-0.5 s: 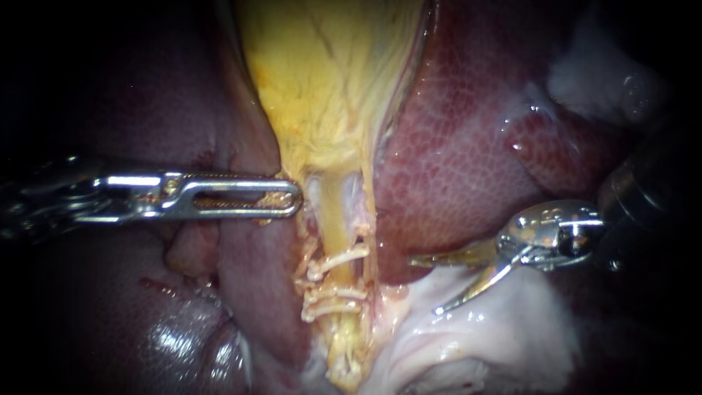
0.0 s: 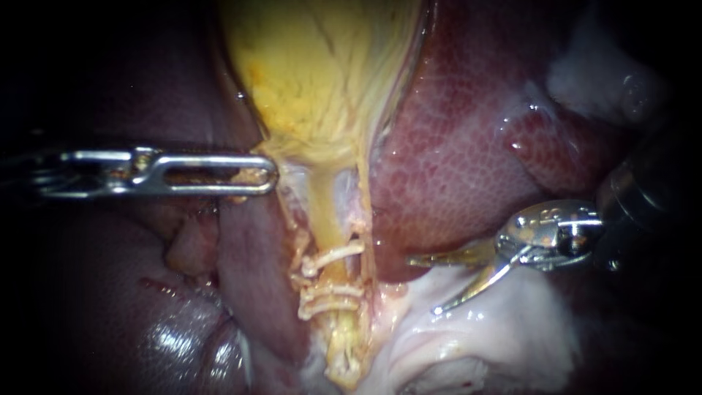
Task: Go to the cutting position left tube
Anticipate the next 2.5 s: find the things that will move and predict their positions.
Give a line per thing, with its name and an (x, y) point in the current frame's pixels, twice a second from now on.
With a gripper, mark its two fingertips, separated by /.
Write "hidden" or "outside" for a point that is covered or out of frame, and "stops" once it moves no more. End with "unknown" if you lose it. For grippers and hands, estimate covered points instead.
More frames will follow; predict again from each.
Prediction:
yellowish duct with clips: (333, 264) (321, 262) (321, 262) (320, 261) (318, 263) (314, 267)
left gripper: (278, 174)/(275, 181) (253, 159)/(251, 166) stops
right gripper: (433, 313)/(407, 261) (415, 317)/(388, 267) (360, 305)/(344, 262) (333, 291)/(332, 250) (298, 286)/(310, 256) (284, 313)/(297, 271)

